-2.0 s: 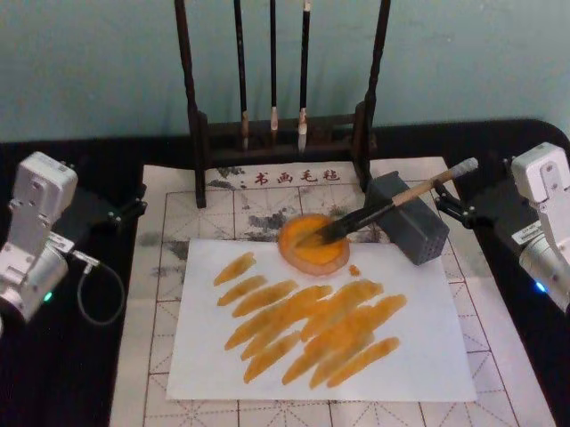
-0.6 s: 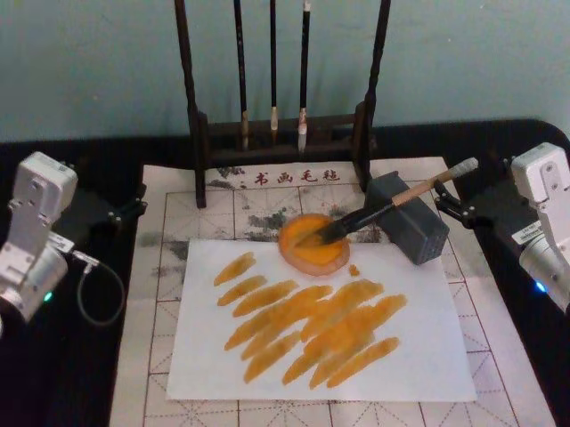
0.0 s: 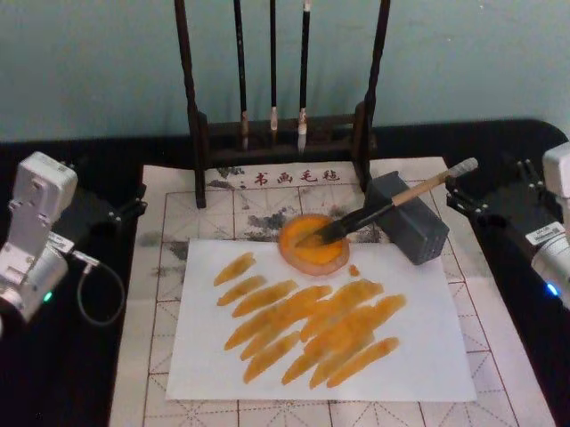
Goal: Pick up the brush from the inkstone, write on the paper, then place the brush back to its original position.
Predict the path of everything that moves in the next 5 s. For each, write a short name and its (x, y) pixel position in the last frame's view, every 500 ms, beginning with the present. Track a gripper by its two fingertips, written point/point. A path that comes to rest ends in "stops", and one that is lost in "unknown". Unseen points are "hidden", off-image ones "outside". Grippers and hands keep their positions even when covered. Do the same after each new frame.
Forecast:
robot's right gripper: (450, 178)/(503, 154) (458, 176)/(508, 165) (453, 174)/(492, 177) (450, 163)/(475, 177) (441, 159)/(457, 181) (434, 154)/(448, 178) (436, 154)/(448, 180) (437, 154)/(448, 179) (437, 155)/(447, 177) (440, 161)/(445, 172) (442, 165)/(445, 170)

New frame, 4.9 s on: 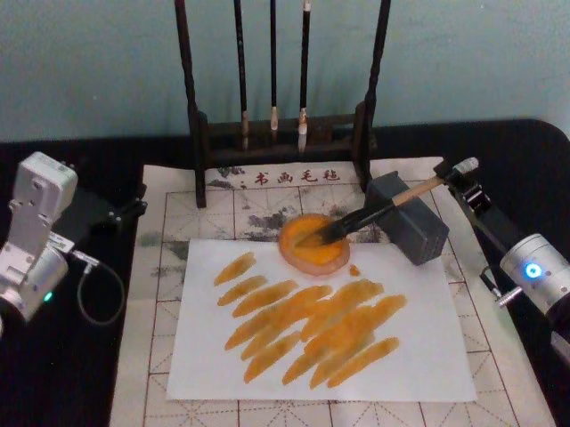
large calligraphy brush with wooden handle: (385, 206) (385, 206) (387, 200) (387, 188) (371, 182) (345, 192) (317, 204) (289, 217) (266, 229) (254, 238) (244, 244)
robot's right gripper: (442, 165)/(445, 170) (442, 165)/(445, 170) (448, 160)/(450, 165) (451, 147)/(452, 152) (429, 133)/(431, 137) (394, 139)/(396, 142) (365, 144)/(368, 147) (330, 151)/(333, 154) (303, 162)/(307, 164) (286, 169)/(290, 170) (273, 172)/(277, 173)

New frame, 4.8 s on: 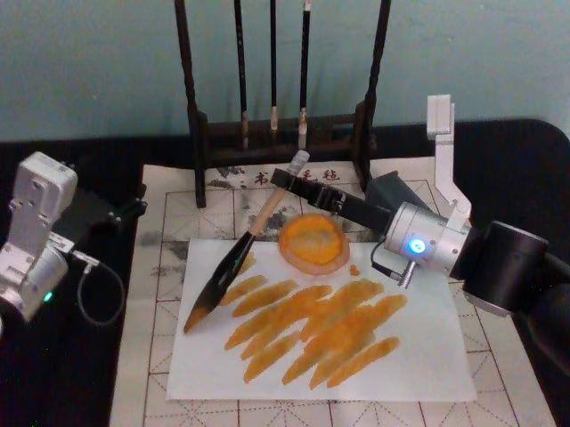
large calligraphy brush with wooden handle: (246, 243) (242, 245) (240, 245) (248, 239) (255, 233) (265, 224) (275, 210) (280, 203) (283, 202) (297, 197) (324, 186)
robot's right gripper: (277, 172)/(281, 173) (269, 175)/(273, 175) (268, 179)/(273, 179) (274, 175)/(279, 175) (284, 168)/(289, 168) (296, 158)/(301, 158) (311, 144)/(315, 145) (317, 137)/(321, 139) (318, 138)/(323, 140) (336, 134)/(341, 136) (368, 128)/(372, 131)

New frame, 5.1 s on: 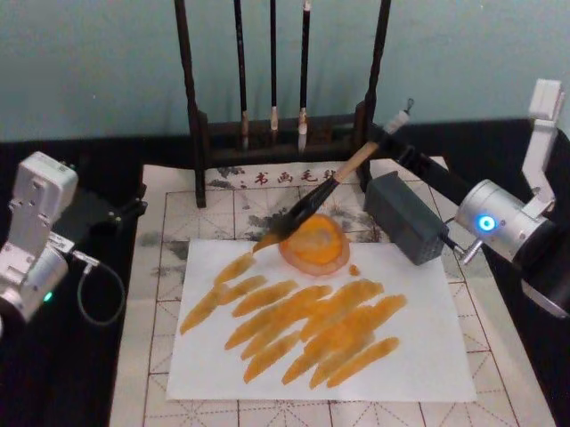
large calligraphy brush with wooden handle: (330, 183) (356, 184) (377, 186) (378, 189) (377, 193) (375, 198) (374, 200) stops
robot's right gripper: (376, 127)/(380, 130) (411, 125)/(416, 128) (431, 134)/(435, 139) (431, 143)/(435, 147) (429, 147)/(433, 152) (425, 153)/(429, 157) (426, 157)/(430, 162) (427, 160)/(431, 165) (428, 160)/(431, 165) (422, 154)/(433, 169) (419, 149)/(438, 174)

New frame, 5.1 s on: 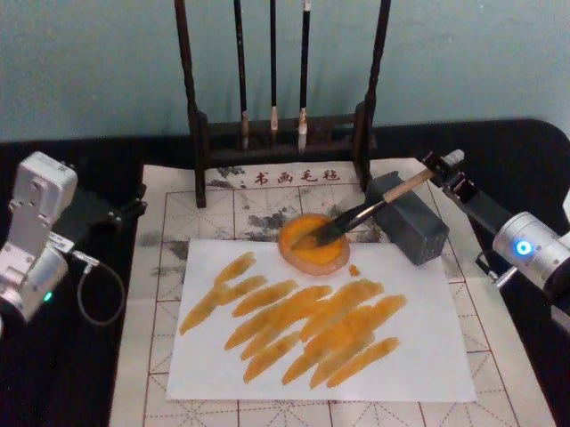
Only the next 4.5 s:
robot's right gripper: (419, 149)/(438, 174) (421, 148)/(439, 173) (439, 151)/(469, 167) (454, 174)/(498, 177) (456, 193)/(504, 191) stops

